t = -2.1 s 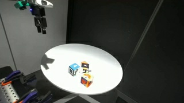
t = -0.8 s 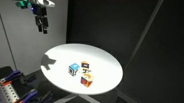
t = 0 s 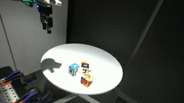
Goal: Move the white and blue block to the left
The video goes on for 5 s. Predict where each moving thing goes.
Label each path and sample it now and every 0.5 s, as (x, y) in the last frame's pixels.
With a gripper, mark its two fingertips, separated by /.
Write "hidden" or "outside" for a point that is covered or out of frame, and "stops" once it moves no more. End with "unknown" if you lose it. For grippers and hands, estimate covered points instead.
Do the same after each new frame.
gripper: (49, 34)/(45, 30) (56, 36)/(52, 32) (64, 39)/(59, 34) (73, 42)/(67, 38) (77, 44)/(71, 41) (77, 44)/(71, 41) (77, 46)/(71, 43) (79, 51)/(73, 47) (80, 56)/(74, 52) (78, 59)/(71, 55) (78, 62)/(71, 57)

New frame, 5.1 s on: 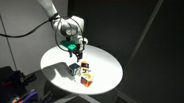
white and blue block: (74, 70) (74, 70) (74, 70) (74, 70) (74, 70) (74, 70) (75, 70) (75, 68) (74, 65) (74, 61) (73, 59)
gripper: (78, 62)/(71, 58) (77, 65)/(71, 60) (77, 66)/(71, 62) (78, 68)/(72, 63) (78, 69)/(71, 65) (78, 69)/(72, 65) (76, 69)/(73, 66) (76, 68)/(74, 67) (76, 63)/(75, 63) (74, 58)/(74, 58) (73, 56)/(72, 56)

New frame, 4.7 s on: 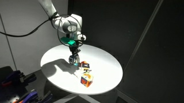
white and blue block: (74, 60) (73, 59) (71, 58) (67, 57) (64, 56) (64, 56) (64, 56) (64, 56) (64, 54) (63, 53) (63, 52)
gripper: (74, 57)/(73, 57) (73, 56)/(72, 56) (71, 56)/(70, 55) (67, 54)/(66, 54) (65, 53)/(64, 53) (65, 54)/(64, 54) (65, 54)/(64, 54) (64, 53)/(63, 53) (65, 52)/(64, 52) (64, 50)/(63, 50) (63, 49)/(63, 49)

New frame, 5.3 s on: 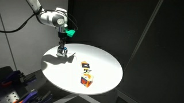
white and blue block: (62, 51) (62, 54) (61, 55) (62, 56) (62, 57) (63, 57) (63, 57) (64, 58) stops
gripper: (63, 49)/(63, 49) (62, 51)/(62, 52) (62, 53)/(62, 53) (63, 54)/(63, 54) (63, 54)/(63, 54) (64, 54)/(64, 54) (64, 54)/(64, 55) (65, 52)/(63, 55) (66, 51)/(63, 55) (68, 51)/(64, 54) (70, 51)/(62, 54)

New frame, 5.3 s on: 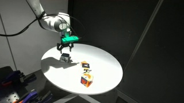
gripper: (70, 52)/(62, 54) (69, 52)/(59, 52) (67, 50)/(57, 49) (66, 48)/(56, 46) (66, 48)/(56, 47) (64, 49)/(54, 46) (60, 48)/(50, 45) (56, 49)/(48, 44) (53, 48)/(45, 43) (50, 43)/(43, 38) (49, 40)/(42, 35)

